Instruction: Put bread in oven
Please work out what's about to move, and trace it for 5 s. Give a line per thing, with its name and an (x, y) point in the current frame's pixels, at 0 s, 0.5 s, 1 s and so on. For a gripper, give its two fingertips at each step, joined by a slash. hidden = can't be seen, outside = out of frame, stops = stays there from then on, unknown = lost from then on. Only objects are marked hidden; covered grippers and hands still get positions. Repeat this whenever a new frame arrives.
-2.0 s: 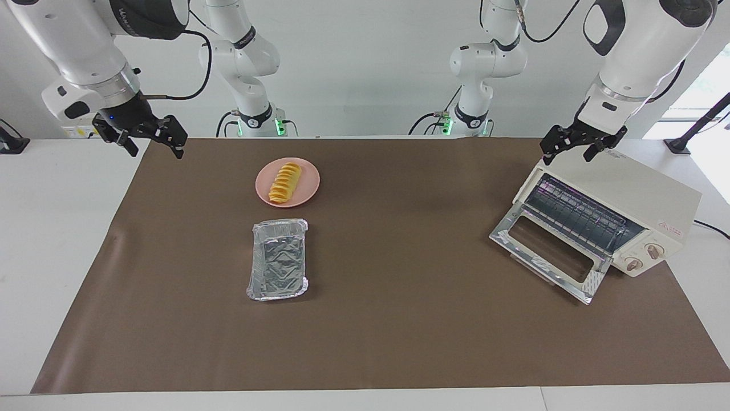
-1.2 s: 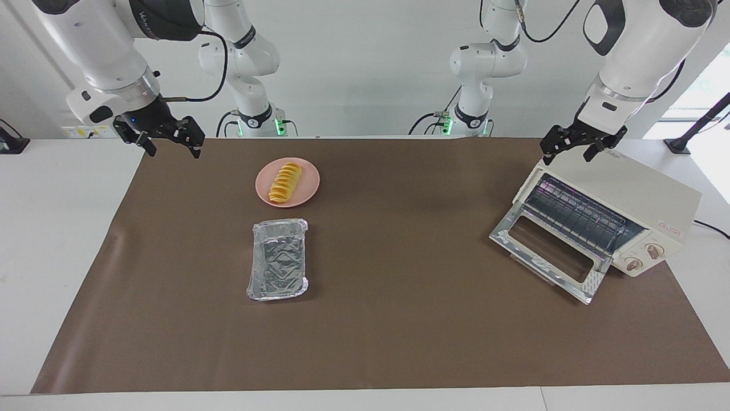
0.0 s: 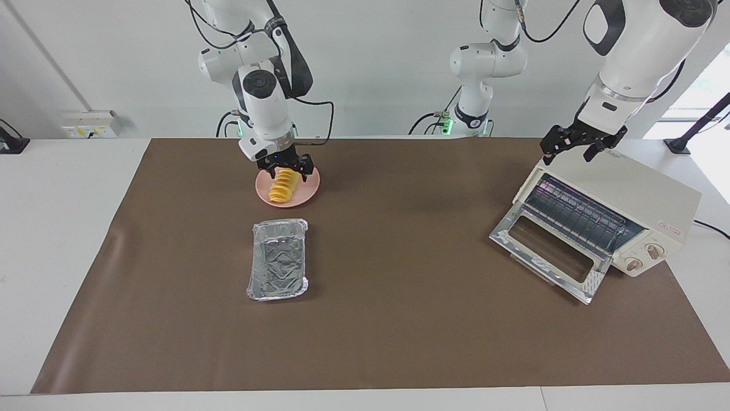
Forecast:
yellow ridged bread: (285, 183) (285, 183) (285, 183) (285, 183) (281, 175) (247, 191) (261, 232) (274, 256) (282, 264) stops
robot's right gripper: (275, 177)/(304, 180) (271, 179)/(298, 184) (275, 180)/(293, 184) (282, 183)/(288, 185) (282, 173)/(284, 173) (243, 191)/(245, 190) (258, 236)/(260, 235) (272, 256)/(274, 255) (275, 262)/(282, 261) (239, 258)/(272, 253) (230, 259)/(262, 256)

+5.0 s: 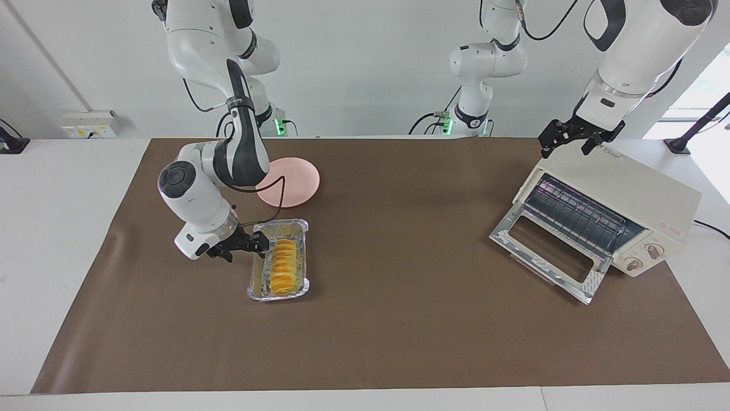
yellow ridged bread: (284, 267) (279, 266) (279, 268) (316, 262) (394, 245) (429, 254) (425, 261) stops
aluminium foil tray: (278, 259) (275, 259) (277, 261) (314, 254) (396, 238) (432, 247) (425, 255) stops
robot's left gripper: (547, 155)/(585, 152) (547, 155)/(585, 152) (547, 155)/(585, 152) (547, 155)/(585, 152) (547, 155)/(585, 152) (547, 155)/(585, 152) (547, 155)/(584, 151) (537, 151)/(575, 149) (445, 197)/(481, 194) (393, 248)/(426, 245) (386, 257)/(416, 253)
robot's right gripper: (231, 259)/(262, 256) (242, 262)/(259, 260) (253, 261)/(254, 261) (289, 255)/(289, 255) (370, 241)/(370, 240) (407, 248)/(407, 248) (385, 256)/(401, 255) (317, 235)/(354, 234) (180, 197)/(217, 196) (161, 156)/(201, 155) (154, 162)/(196, 162)

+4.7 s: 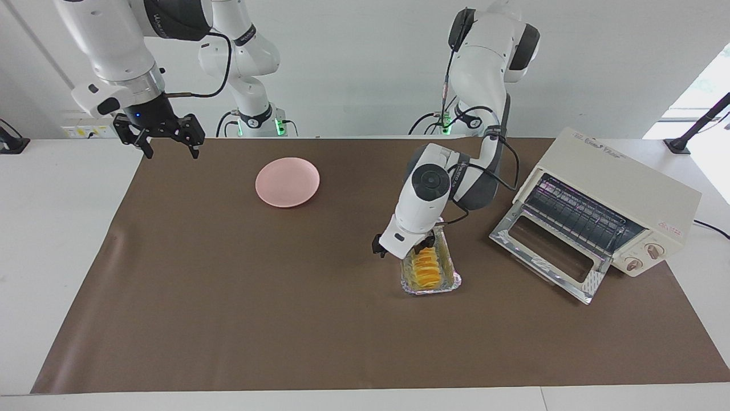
yellow ridged bread: (425, 261) (427, 261) (441, 255) (506, 242) (557, 233) (574, 226) (572, 222) (574, 217) stops
aluminium foil tray: (425, 255) (427, 254) (442, 247) (508, 235) (557, 228) (574, 222) (573, 217) (574, 213) stops
robot's left gripper: (383, 255)/(415, 252) (390, 257)/(411, 255) (404, 252)/(404, 252) (488, 244)/(489, 244) (555, 244)/(555, 243) (567, 239)/(567, 239) (561, 233)/(561, 233) (560, 227)/(560, 227) (559, 225)/(560, 224) (557, 235)/(571, 218) (567, 243)/(591, 224)

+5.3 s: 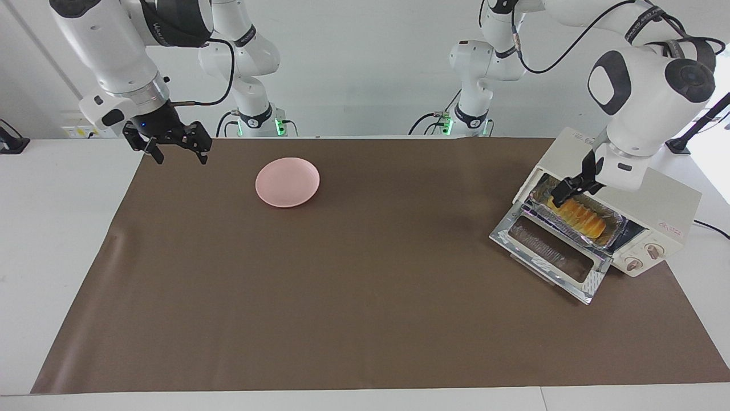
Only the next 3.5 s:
robot's left gripper: (558, 202)/(590, 190) (540, 166)/(575, 162) (539, 161)/(575, 157) (535, 154)/(571, 152) (537, 143)/(573, 141) stops

